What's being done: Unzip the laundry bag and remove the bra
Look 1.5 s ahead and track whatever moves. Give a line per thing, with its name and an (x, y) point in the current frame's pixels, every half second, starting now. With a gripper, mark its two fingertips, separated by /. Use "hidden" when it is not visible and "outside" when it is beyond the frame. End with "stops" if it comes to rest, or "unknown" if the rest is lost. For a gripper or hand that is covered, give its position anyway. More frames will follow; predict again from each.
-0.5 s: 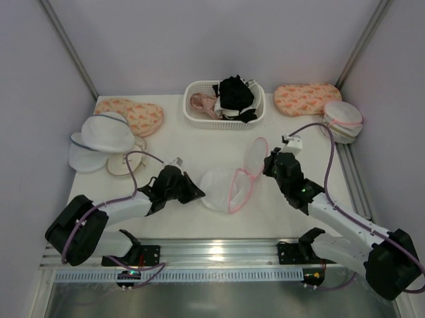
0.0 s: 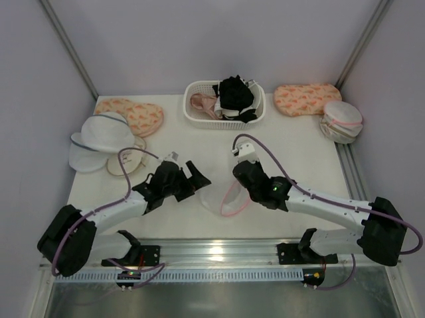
white mesh laundry bag with pink trim: (225, 193) (214, 196) (208, 197) (211, 197)
robot's left gripper: (194, 191)/(210, 181) (173, 184)/(188, 171) (174, 186)/(189, 174) (188, 188)/(204, 180)
robot's right gripper: (250, 169)/(250, 169) (221, 198)/(222, 197) (219, 210)/(232, 188) (240, 181)/(263, 172)

